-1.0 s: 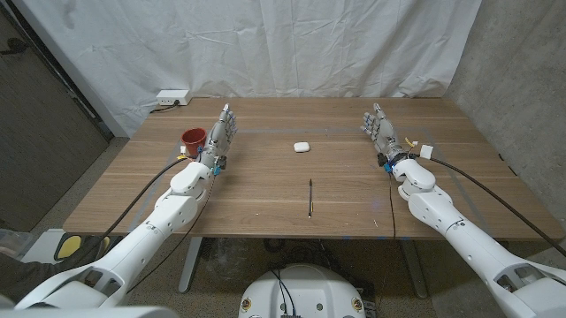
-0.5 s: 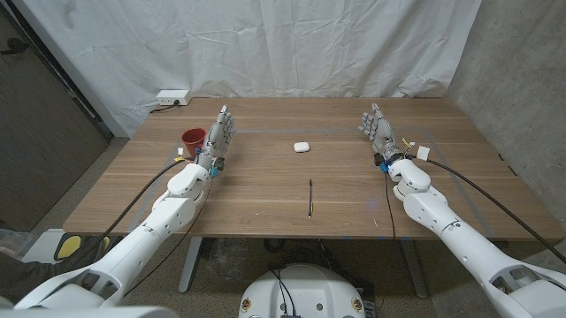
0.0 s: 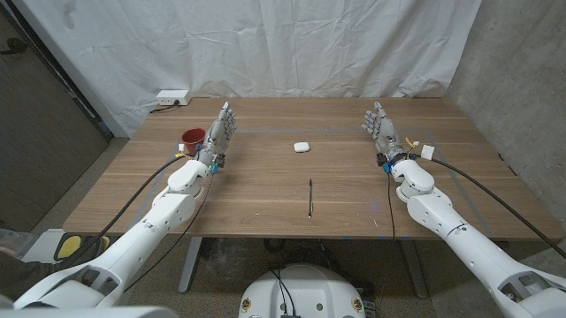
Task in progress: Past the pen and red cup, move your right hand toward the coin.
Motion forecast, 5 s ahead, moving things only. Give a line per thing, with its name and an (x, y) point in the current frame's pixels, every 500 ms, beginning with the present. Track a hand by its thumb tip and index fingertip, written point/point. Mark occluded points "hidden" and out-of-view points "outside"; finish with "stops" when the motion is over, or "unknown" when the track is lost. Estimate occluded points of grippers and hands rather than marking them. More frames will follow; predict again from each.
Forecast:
left robot hand: (227, 102)/(231, 110) (231, 102)/(234, 110) (235, 101)/(238, 109) (236, 101)/(239, 109) (237, 101)/(240, 109) (238, 101)/(240, 109) (239, 102)/(242, 109) (241, 103)/(244, 110) (242, 103)/(245, 110) (245, 103)/(247, 110) (248, 103)/(250, 111)
right robot hand: (377, 102)/(368, 113) (379, 99)/(370, 108) (381, 95)/(372, 103) (382, 94)/(374, 101) (383, 94)/(378, 100) (383, 95)/(381, 101) (386, 97)/(387, 102) (389, 98)/(393, 102) (392, 100)/(397, 102) (389, 102)/(395, 102) (388, 104)/(395, 102)

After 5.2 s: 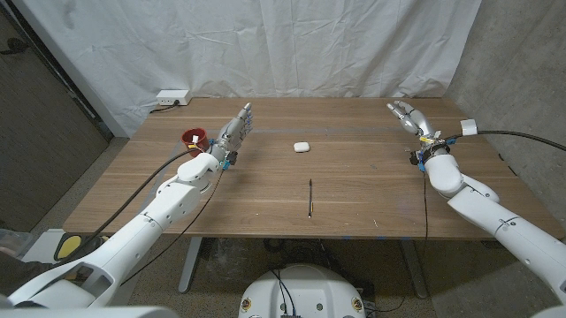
right robot hand: (388, 104)/(395, 102) (389, 108)/(398, 103) (389, 109)/(399, 103) (388, 112)/(399, 104) (387, 115)/(399, 105) (384, 118)/(396, 108) (381, 122)/(394, 110) (382, 125)/(395, 114) (382, 128)/(396, 118) (381, 130)/(397, 120) (380, 132)/(395, 123)

